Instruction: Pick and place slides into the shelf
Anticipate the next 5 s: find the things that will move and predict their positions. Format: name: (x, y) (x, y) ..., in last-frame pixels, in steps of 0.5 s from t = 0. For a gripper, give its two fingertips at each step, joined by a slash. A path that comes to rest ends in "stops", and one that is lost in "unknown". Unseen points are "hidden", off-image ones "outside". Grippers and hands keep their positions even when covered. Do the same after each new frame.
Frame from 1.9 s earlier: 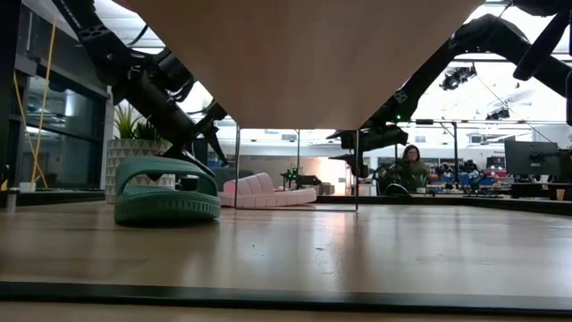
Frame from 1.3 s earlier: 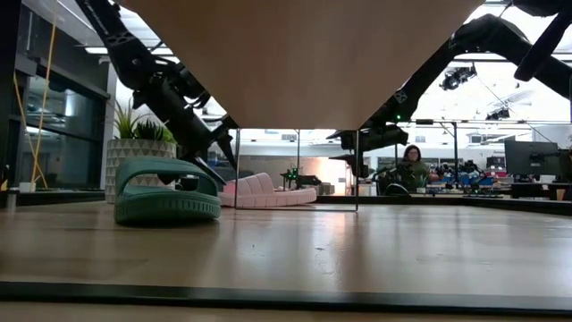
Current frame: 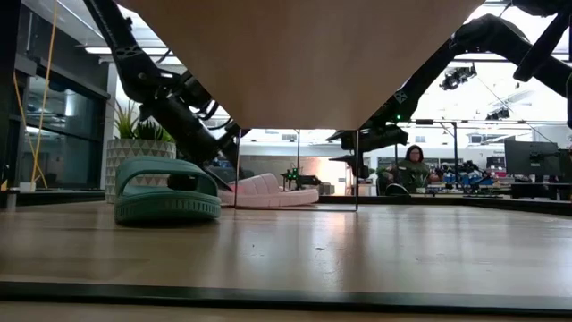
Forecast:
pink slide sandal: (267, 192) (268, 192) (269, 192) (271, 189) (272, 179) (274, 163) (279, 140) (281, 123) hidden hidden hidden
robot's left gripper: (242, 175)/(253, 165) (246, 172)/(254, 164) (249, 168)/(250, 167) (259, 157)/(259, 157) (265, 141)/(265, 140) (266, 125)/(266, 125) (270, 107)/(270, 107) (268, 77)/(268, 77) (257, 41)/(257, 41) (255, 15)/(255, 15) (252, 7)/(252, 7)
robot's right gripper: (331, 139)/(333, 156) (331, 139)/(333, 156) (331, 139)/(333, 156) (331, 139)/(333, 156) (332, 133)/(333, 151) (334, 126)/(334, 143) (336, 116)/(336, 134) (338, 108)/(337, 125) (346, 72)/(345, 89) (340, 42)/(340, 62) (334, 40)/(334, 60)

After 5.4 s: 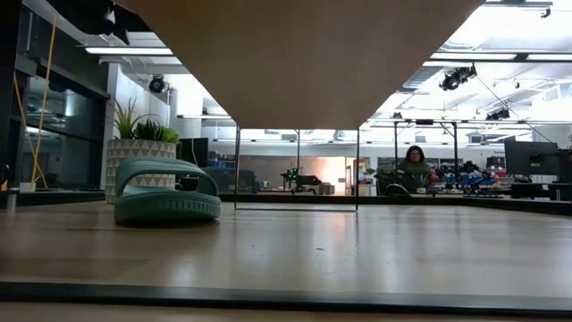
robot's left gripper: (253, 7)/(253, 7) (253, 8)/(253, 8) (253, 7)/(253, 7) (253, 5)/(253, 5) (253, 4)/(253, 4) (253, 7)/(253, 1) (252, 17)/outside (242, 6)/outside (243, 3)/outside (244, 2)/outside outside
robot's right gripper: (338, 39)/(339, 58) (338, 25)/(336, 45) (332, 21)/(330, 42) (329, 23)/(328, 44) (327, 32)/(327, 41) (327, 40)/(327, 45) (340, 47)/(341, 52) (372, 21)/(373, 26) outside outside outside

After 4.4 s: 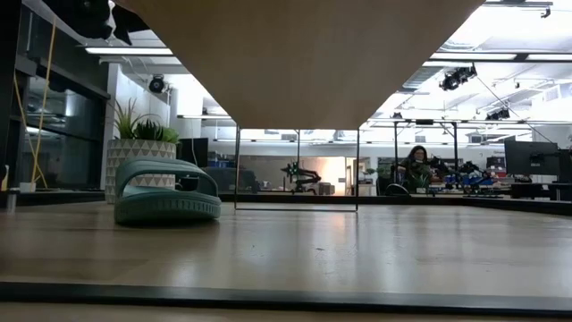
pink slide sandal: hidden hidden (232, 23) (223, 30) (220, 21) (224, 17) stops
robot's left gripper: (243, 2)/outside outside outside (246, 1)/outside (246, 1)/outside (246, 1)/outside (246, 1)/outside (246, 2)/outside (250, 22)/(250, 1) (230, 22)/(225, 1) (210, 17)/outside
robot's right gripper: outside outside outside outside outside/(423, 3) outside/(437, 10) outside/(450, 26) (443, 17)/(471, 45) (417, 44)/(435, 65) (403, 50)/(418, 69) (396, 53)/(409, 70)

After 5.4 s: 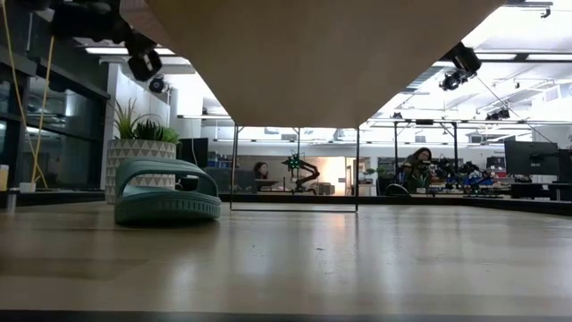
robot's left gripper: (190, 19)/(185, 4) (177, 34)/(175, 20) (174, 56)/(174, 44) (162, 78)/(163, 65) (164, 99)/(165, 79) (166, 112)/(164, 88) (159, 131)/(156, 107) (169, 139)/(168, 117) (168, 141)/(168, 121) (168, 135)/(168, 129) (168, 132)/(168, 131)
robot's right gripper: (391, 56)/(403, 72) (390, 61)/(402, 77) (390, 62)/(401, 78) (391, 64)/(402, 79) (392, 64)/(403, 79) (392, 64)/(403, 79) (392, 63)/(403, 79) (392, 63)/(403, 79) (394, 65)/(405, 80) stops

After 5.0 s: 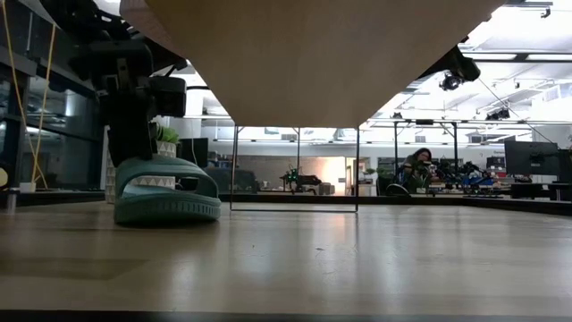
green slide sandal: (166, 191) (156, 190) (147, 165) (124, 146) (134, 97) (153, 52) (204, 52) (230, 44) (243, 55) (257, 66) (264, 74)
robot's left gripper: (168, 132)/(168, 131) (163, 125)/(163, 124) (155, 104)/(155, 104) (139, 91)/(139, 91) (146, 50)/(146, 50) (187, 4)/(187, 4) outside outside outside outside (309, 11)/(309, 11)
robot's right gripper: (396, 68)/(407, 83) (396, 68)/(407, 83) (396, 68)/(407, 83) (397, 68)/(407, 83) (396, 68)/(407, 83) (389, 56)/(399, 73) (386, 47)/(395, 66) (395, 43)/(402, 62) (406, 38)/(411, 57) stops

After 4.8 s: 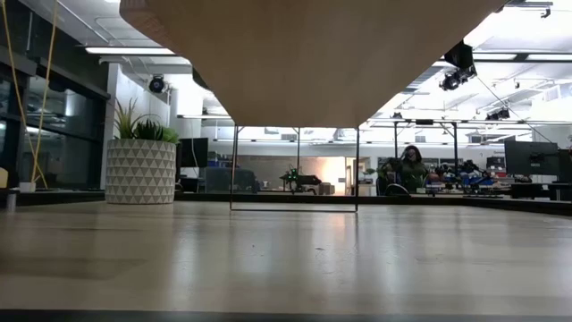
green slide sandal: (261, 68) (268, 82) (269, 85) stops
robot's left gripper: (304, 4)/(304, 4) (310, 16)/(310, 16) (316, 23)/(316, 23) (313, 30)/(313, 30) (313, 32)/(313, 32) (309, 40)/(314, 30) (309, 39)/(317, 22) (304, 10)/(307, 1) (251, 20)/(251, 19) (218, 30)/(218, 30) (223, 47)/(223, 47)
robot's right gripper: (406, 38)/(410, 57) (406, 38)/(410, 57) (406, 40)/(410, 58) (406, 40)/(410, 58) (406, 40)/(410, 59) (406, 40)/(410, 58) (408, 41)/(412, 59) (418, 47)/(425, 67) (407, 61)/(416, 82) (401, 68)/(411, 87) (399, 67)/(408, 86)

